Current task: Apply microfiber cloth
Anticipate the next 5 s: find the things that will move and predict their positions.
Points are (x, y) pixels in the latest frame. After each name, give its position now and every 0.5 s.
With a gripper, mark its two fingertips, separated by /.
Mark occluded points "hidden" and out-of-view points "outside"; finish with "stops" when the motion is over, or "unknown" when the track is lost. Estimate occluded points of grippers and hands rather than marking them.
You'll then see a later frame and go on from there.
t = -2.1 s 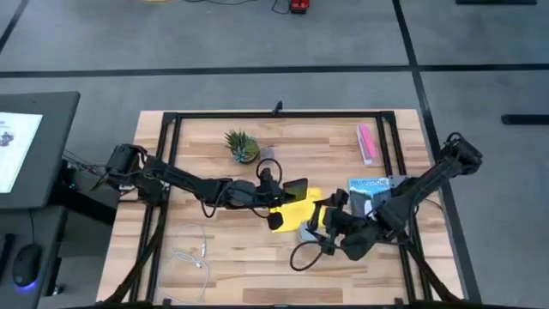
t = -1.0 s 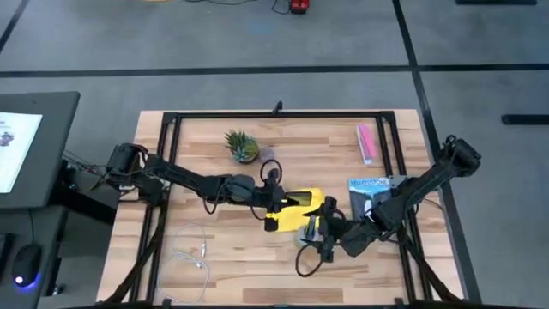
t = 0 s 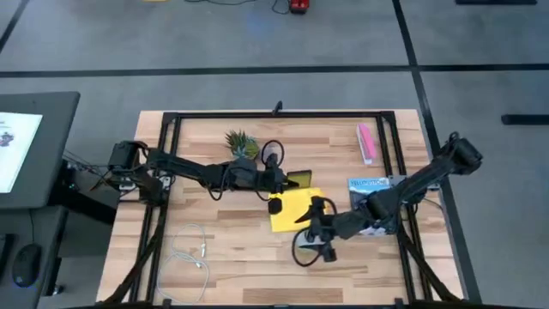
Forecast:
black smartphone: (298, 179) (298, 180) (298, 181) (298, 183) (298, 184) (298, 187) stops
spray bottle: (309, 235) (311, 235) (312, 235) (312, 233) (312, 233) (319, 232) (324, 248) (317, 248) (312, 247) (312, 245) (309, 239)
left gripper: (299, 185)/(297, 187) (299, 185)/(296, 187) (298, 185)/(296, 188) (298, 187)/(295, 189) (298, 188)/(295, 191) (298, 191)/(295, 194) stops
right gripper: (298, 246)/(294, 222) (307, 237)/(307, 213) (309, 234)/(313, 212) (307, 236)/(313, 215) (306, 236)/(313, 221) (317, 237)/(323, 225) (326, 256)/(329, 239) (318, 254)/(319, 237) (314, 252)/(314, 236) (314, 252)/(313, 232) (312, 247)/(310, 222)

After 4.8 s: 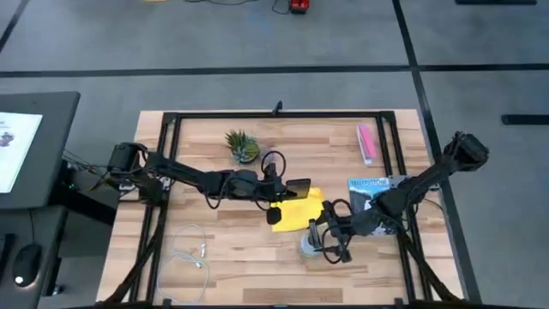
spray bottle: (311, 242) (308, 234) (307, 232) (307, 230) (307, 230) (305, 227) (304, 229) (303, 231) (303, 232) stops
right gripper: (313, 251)/(311, 226) (311, 242)/(307, 215) (311, 238)/(307, 213) (311, 236)/(308, 210) (312, 234)/(313, 208) (312, 227)/(313, 203) (312, 229)/(311, 205) (312, 231)/(310, 207) (311, 233)/(308, 209) (308, 231)/(305, 204) (304, 238)/(300, 210)

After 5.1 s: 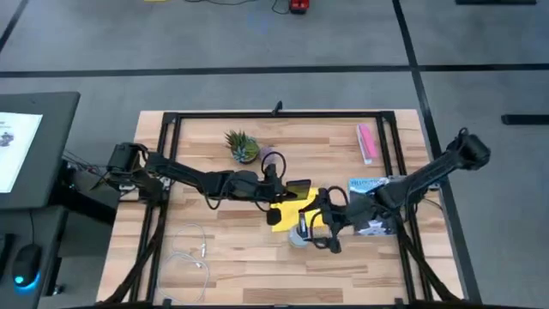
right gripper: (303, 239)/(298, 211) (301, 242)/(297, 215) (302, 236)/(297, 209) (301, 234)/(297, 211) (301, 231)/(299, 212) (303, 235)/(301, 219) (306, 242)/(304, 226) stops

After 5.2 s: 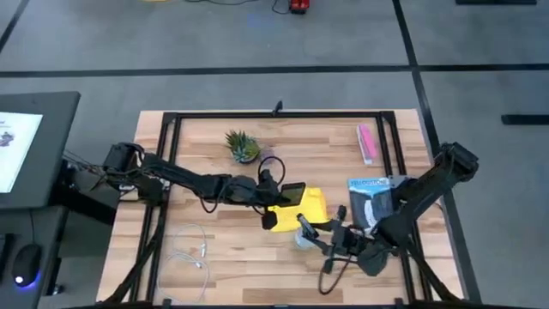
black smartphone: (292, 195) (294, 199) (296, 203) (298, 206) (298, 206) (298, 206) (298, 206) (296, 206) (295, 204) (293, 202) (292, 200)
spray bottle: (306, 234) (316, 209) (327, 184) (333, 170) stops
left gripper: (291, 200)/(288, 203) (294, 204)/(292, 206) (297, 207)/(295, 210) (299, 209)/(297, 212) (299, 209)/(297, 212) (299, 209)/(297, 212) (299, 209)/(297, 212) (295, 210)/(293, 213) (293, 209)/(291, 211) (292, 207)/(289, 209) (291, 205)/(288, 208)
right gripper: (305, 237)/(308, 224) (313, 210)/(319, 198) (322, 183)/(330, 173) (327, 167)/(336, 157) (326, 168)/(336, 158) (325, 168)/(335, 158) (328, 170)/(339, 160) (329, 187)/(339, 174) (308, 250)/(307, 233) (297, 241)/(297, 227) (289, 232)/(290, 221)

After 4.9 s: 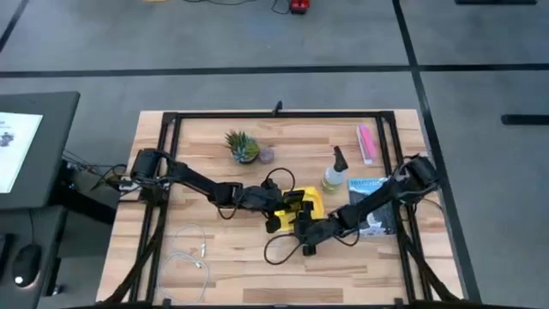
right gripper: (289, 234)/(289, 222) (291, 225)/(292, 216) (293, 216)/(294, 209) (294, 209)/(296, 204) (298, 214)/(301, 210) (296, 220)/(298, 216) (298, 236)/(298, 229) (294, 237)/(293, 226) stops

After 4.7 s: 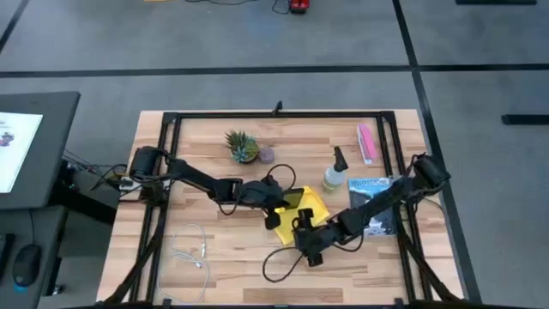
black smartphone: (291, 198) (285, 195) (280, 191) (282, 199) (284, 207) (283, 217) (285, 228) (286, 227) (287, 224) (288, 221) (288, 220)
yellow microfiber cloth: (299, 215) (293, 213) (287, 212) (290, 221) (289, 224) (290, 220) (291, 214) (294, 212) (308, 205) (295, 203) (295, 201)
left gripper: (290, 203)/(287, 206) (284, 200)/(281, 203) (277, 197)/(274, 199) (280, 203)/(277, 206) (281, 210)/(279, 213) (282, 219)/(279, 221) (284, 227)/(281, 230) (285, 226)/(282, 229) (287, 224)/(283, 227) stops
right gripper: (293, 239)/(293, 228) (290, 234)/(291, 227) (288, 230)/(289, 226) (298, 218)/(299, 214) (291, 213)/(293, 210) (288, 214)/(289, 211) (286, 217)/(288, 213) (291, 217)/(292, 214) (301, 211)/(303, 207) (287, 216)/(289, 214) (283, 213)/(286, 211)

